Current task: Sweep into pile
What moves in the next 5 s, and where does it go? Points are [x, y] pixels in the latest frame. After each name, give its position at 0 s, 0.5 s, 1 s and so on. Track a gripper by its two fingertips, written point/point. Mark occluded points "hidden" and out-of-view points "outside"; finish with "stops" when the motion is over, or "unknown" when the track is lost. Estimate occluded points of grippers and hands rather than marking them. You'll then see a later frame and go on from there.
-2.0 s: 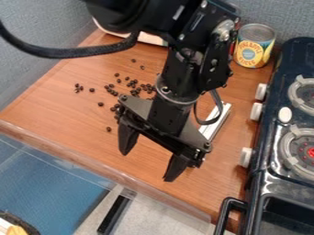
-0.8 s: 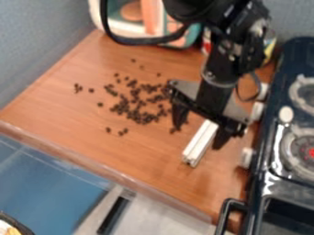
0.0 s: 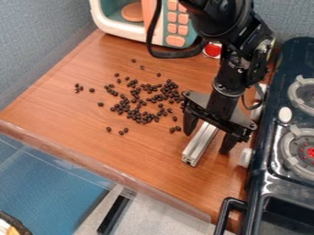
silver metal bar: [208, 133] [207, 133] [205, 132] [201, 130] [176, 120] [146, 107] [122, 101] [100, 98] [98, 83] [157, 90] [197, 99]
dark coffee beans: [141, 100] [141, 100] [141, 100] [141, 100] [137, 98] [132, 96] [122, 94] [110, 92] [104, 91] stops
black robot gripper: [187, 135]/[223, 153] [194, 135]/[218, 148] [193, 134]/[210, 144] [190, 133]/[206, 142] [164, 122]/[180, 130] [133, 109]/[149, 116] [110, 103]/[126, 109] [88, 99]/[104, 103] [88, 84]/[104, 88] [148, 91]/[164, 97] [185, 101]/[202, 108]

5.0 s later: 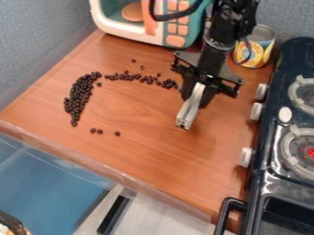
silver metal bar: [197, 99] [196, 97] [193, 89] [179, 81] [157, 74] [133, 71] [118, 72] [115, 67] [112, 62] [122, 87] [133, 112]
dark coffee beans: [104, 91] [104, 91] [104, 91] [102, 91] [99, 90] [94, 91] [87, 92] [81, 94] [75, 96] stops
black robot gripper: [185, 101]/[202, 108] [185, 100]/[201, 107] [181, 94]/[198, 99] [169, 86]/[185, 89] [148, 79]/[164, 80] [124, 77]/[141, 77] [110, 77]/[127, 77] [107, 72]/[124, 71] [103, 68]/[121, 65] [112, 91]/[129, 94] [121, 114]/[137, 122]

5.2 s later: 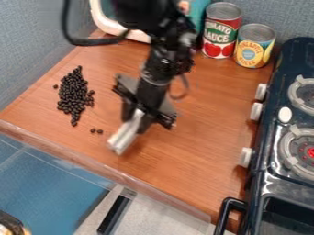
silver metal bar: [137, 122] [132, 126] [127, 131] [124, 131] [123, 129] [99, 115] [89, 108] [92, 97] [101, 82] [137, 95] [158, 102]
black robot gripper: [125, 123]/[141, 133] [120, 127]/[136, 137] [116, 130]/[131, 140] [113, 131]/[128, 141] [111, 130]/[126, 139] [89, 116]/[103, 125] [78, 108]/[91, 117] [81, 96]/[95, 105] [89, 81]/[105, 90] [126, 95]/[143, 103] [149, 103]/[165, 111]

